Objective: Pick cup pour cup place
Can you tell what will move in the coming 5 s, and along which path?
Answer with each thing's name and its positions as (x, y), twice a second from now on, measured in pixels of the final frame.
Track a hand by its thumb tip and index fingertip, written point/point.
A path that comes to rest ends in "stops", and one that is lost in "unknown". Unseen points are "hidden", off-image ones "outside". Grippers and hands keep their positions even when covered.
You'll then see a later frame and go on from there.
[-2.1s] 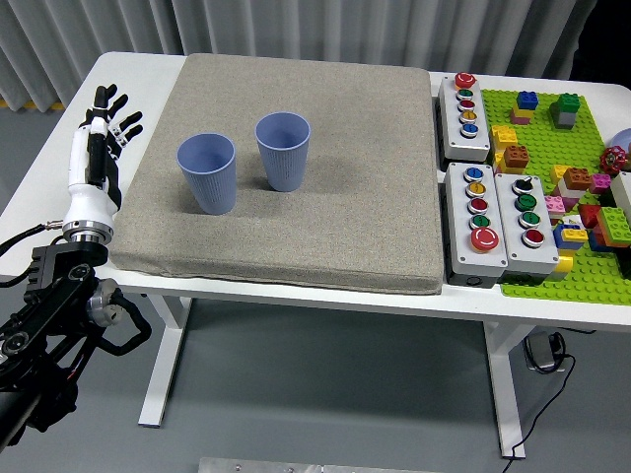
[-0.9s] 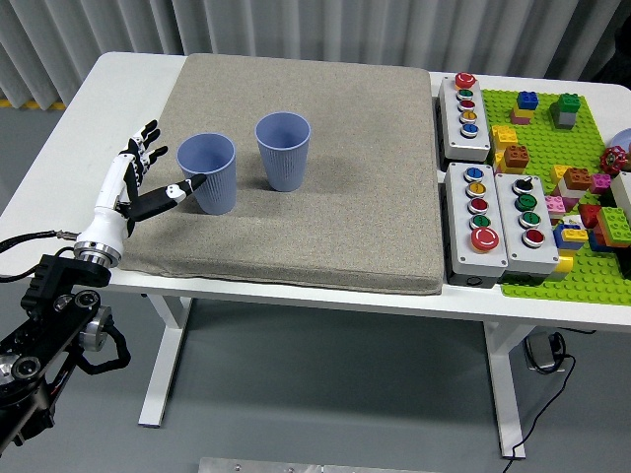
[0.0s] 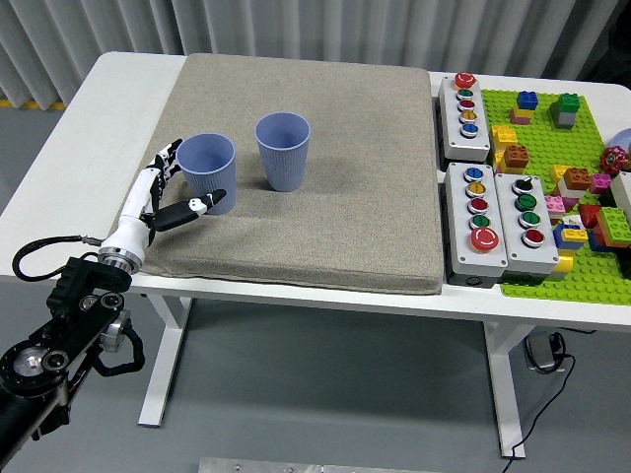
blue ribbed cup: (208, 172) (208, 172) (208, 172) (208, 172) (208, 172) (209, 172) (211, 172) (211, 173) (212, 176) (209, 173) (206, 155)
white robot hand: (223, 192)/(179, 142) (231, 193)/(190, 145) (236, 193)/(197, 147) (238, 187)/(200, 144) (240, 184)/(201, 141) (243, 181)/(202, 135) (246, 180)/(208, 141) (246, 183)/(211, 149) (245, 186)/(212, 154) (243, 183)/(209, 151) (240, 169)/(206, 132)

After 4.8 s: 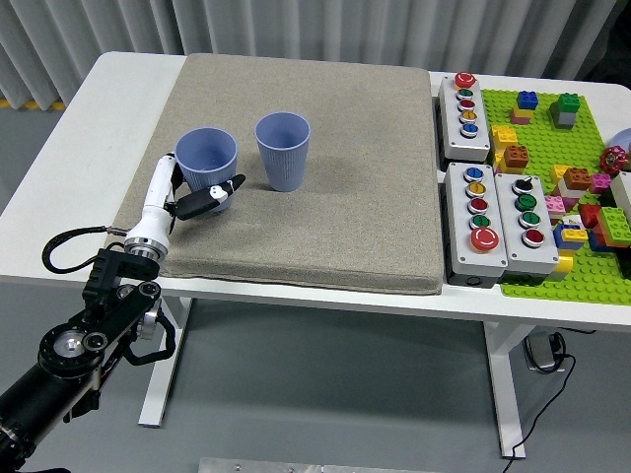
blue ribbed cup: (208, 168) (204, 136) (207, 118) (213, 111) (223, 104) (227, 101) (230, 99) (232, 97) (236, 98) (238, 98) (238, 93)
white robot hand: (243, 178)/(207, 145) (237, 154)/(204, 113) (237, 142)/(209, 95) (241, 138)/(219, 86) (249, 135)/(233, 78) (251, 135)/(240, 76) (249, 134)/(243, 75) (247, 130)/(245, 73) stops

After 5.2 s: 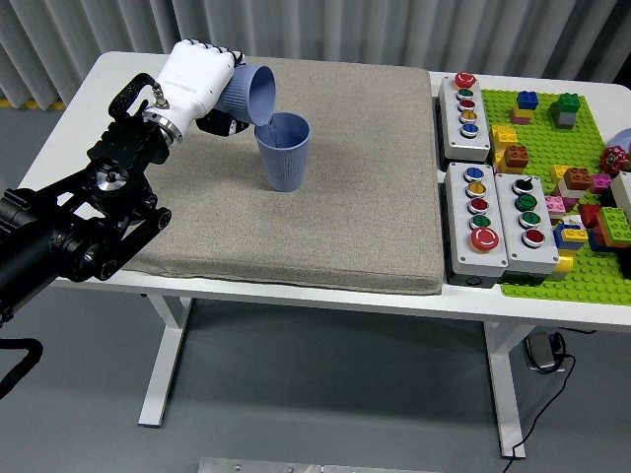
blue ribbed cup: (238, 91) (242, 91) (243, 92) (244, 92) (244, 87) (234, 75) (208, 69) (194, 84) (192, 118) (189, 162) (213, 174)
white robot hand: (247, 124)/(248, 68) (247, 123)/(253, 68) (247, 123)/(255, 70) (247, 123)/(256, 69) (250, 119)/(256, 63) (253, 108)/(242, 48) (243, 90)/(205, 43) (232, 97)/(185, 63) (229, 130)/(183, 97) (227, 170)/(181, 141) (250, 182)/(209, 152)
human hand: outside outside (627, 4)/(622, 10) outside outside outside (625, 43)/(619, 56) (580, 38)/(573, 52) (529, 22)/(523, 34) (493, 5)/(487, 16) (436, 29)/(431, 41)

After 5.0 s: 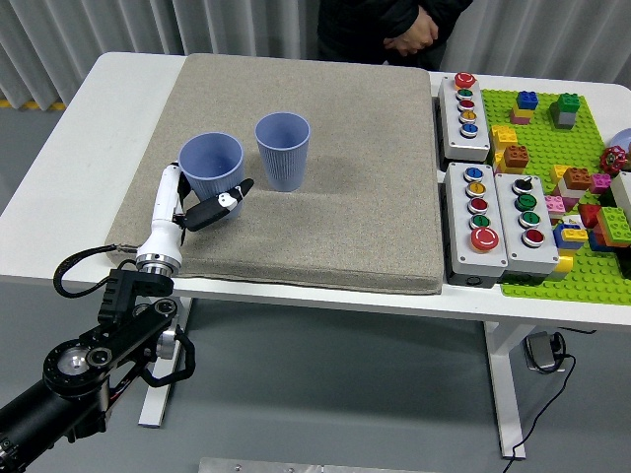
blue ribbed cup: (213, 174) (227, 175) (228, 177) (231, 181) stops
white robot hand: (250, 182)/(209, 152) (262, 184)/(224, 152) (262, 185)/(225, 154) (265, 190)/(229, 159) (262, 194)/(227, 162) (261, 192)/(225, 160) (260, 191)/(223, 157) (261, 191)/(220, 149) (258, 191)/(216, 142) (250, 192)/(207, 142) (228, 173)/(181, 126)
human hand: (436, 29)/(431, 41) (400, 33)/(395, 45) (409, 33)/(404, 44) (411, 35)/(406, 47) stops

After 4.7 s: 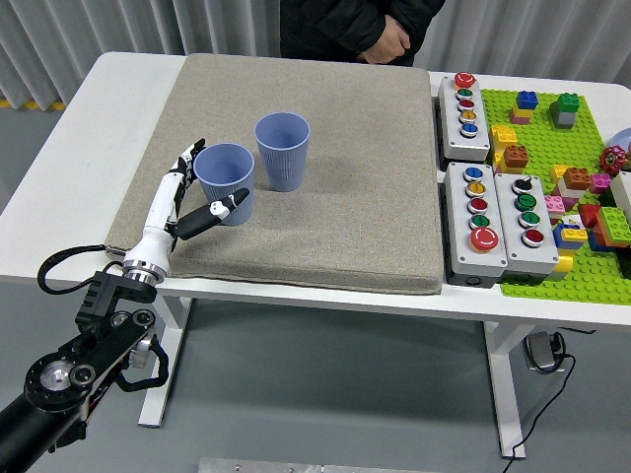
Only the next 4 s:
white robot hand: (246, 191)/(202, 142) (215, 161)/(168, 115) (140, 107)/(147, 100) (116, 98)/(137, 99) (114, 101)/(136, 102) (115, 106)/(136, 108) (114, 108)/(134, 110) (112, 104)/(133, 106) (112, 102)/(134, 104)

